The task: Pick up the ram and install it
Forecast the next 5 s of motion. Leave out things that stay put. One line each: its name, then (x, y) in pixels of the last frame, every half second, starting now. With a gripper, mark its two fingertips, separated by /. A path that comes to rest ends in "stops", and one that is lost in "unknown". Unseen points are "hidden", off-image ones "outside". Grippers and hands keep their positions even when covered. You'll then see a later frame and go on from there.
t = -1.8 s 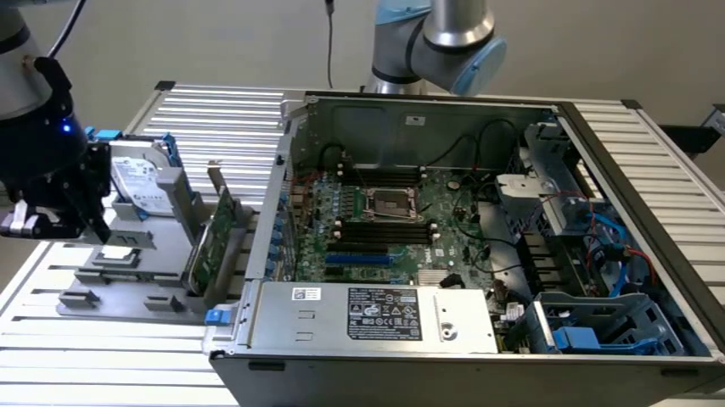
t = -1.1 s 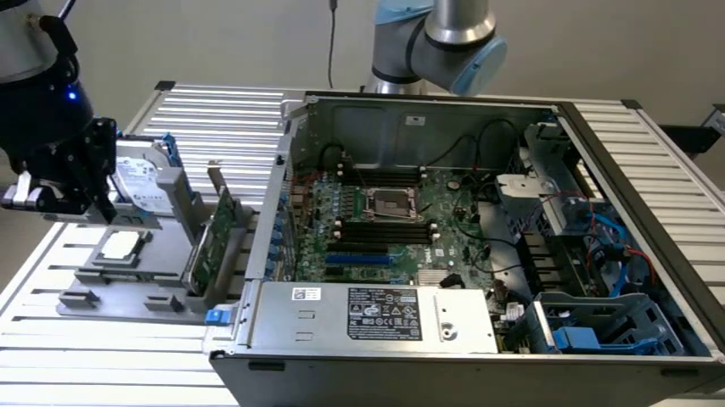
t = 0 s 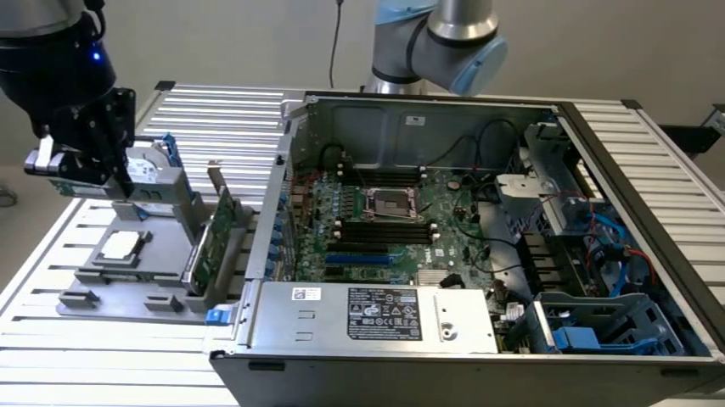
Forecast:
green RAM stick: (114, 191) (125, 180) (135, 170) (146, 157) (165, 152) (188, 151) (210, 151) (232, 151) (254, 151) (276, 151) (298, 150)
gripper: (123, 191)/(122, 194) (136, 182)/(135, 185) (145, 169)/(144, 172) (155, 156)/(153, 158) (175, 153)/(174, 155) (198, 153)/(197, 155) (220, 153)/(219, 155) (243, 153)/(242, 155) (265, 153)/(264, 155) (287, 152)/(286, 155) (309, 152)/(308, 154)

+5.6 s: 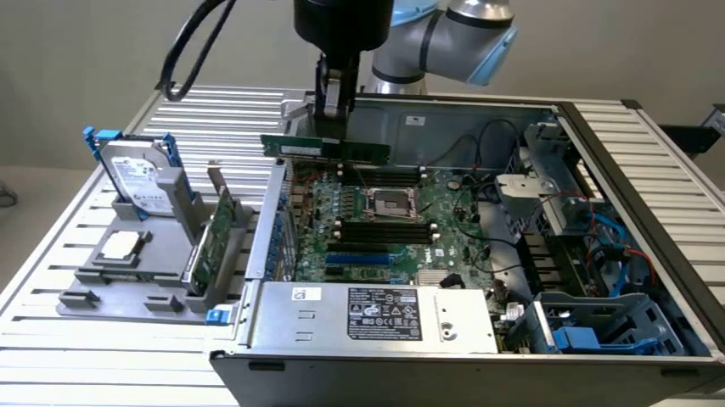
green RAM stick: (325, 149) (345, 148) (360, 147) (367, 147) (373, 147) (381, 147) (394, 146) (400, 147) stops
gripper: (335, 150)/(334, 153) (356, 149)/(356, 151) (368, 148)/(368, 150) (374, 148)/(374, 150) (380, 148)/(381, 150) (387, 147)/(387, 150) (401, 146)/(401, 149) stops

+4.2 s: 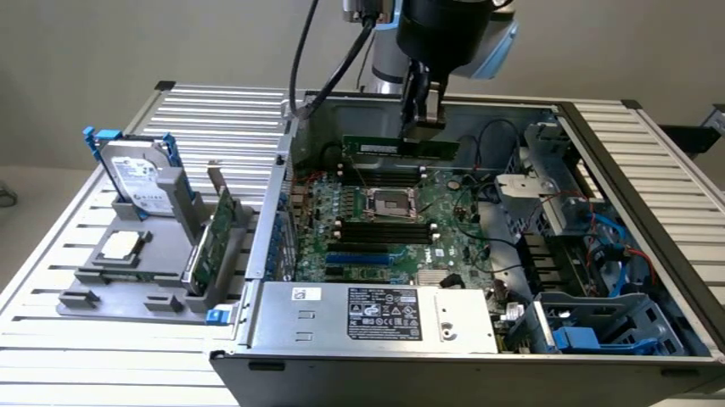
green RAM stick: (401, 148) (400, 147) (400, 146) (400, 142) (401, 140) (403, 139) (403, 139) (403, 139) (403, 141) (401, 152) (398, 163)
gripper: (406, 148)/(406, 150) (406, 147)/(406, 150) (404, 145)/(404, 147) (403, 142)/(403, 144) (406, 140)/(407, 142) (407, 140)/(407, 142) (407, 140)/(407, 142) (407, 140)/(407, 142) (406, 142)/(407, 144) (405, 152)/(406, 154) (405, 165)/(405, 167)

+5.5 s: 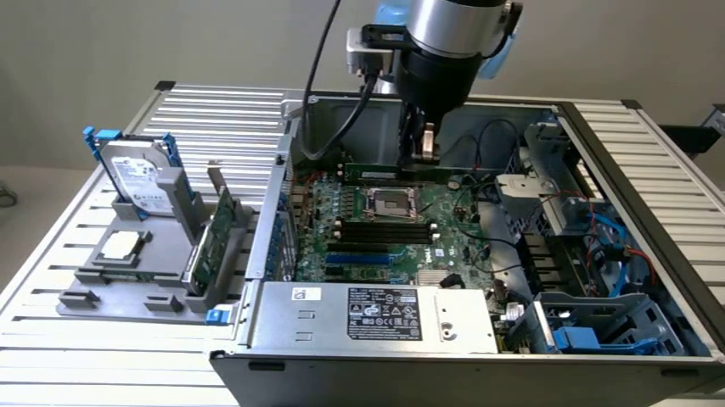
green RAM stick: (395, 174) (393, 179) (391, 184) (391, 189) (390, 194) (390, 199) (391, 204) (390, 208) (390, 213) (389, 217) (388, 221)
gripper: (403, 174)/(403, 176) (397, 179)/(398, 182) (396, 184)/(396, 187) (395, 189)/(395, 192) (395, 194)/(395, 196) (395, 199)/(396, 201) (396, 203)/(396, 205) (395, 208)/(395, 210) (395, 212)/(395, 214) (394, 216)/(394, 218) (393, 220)/(393, 222)

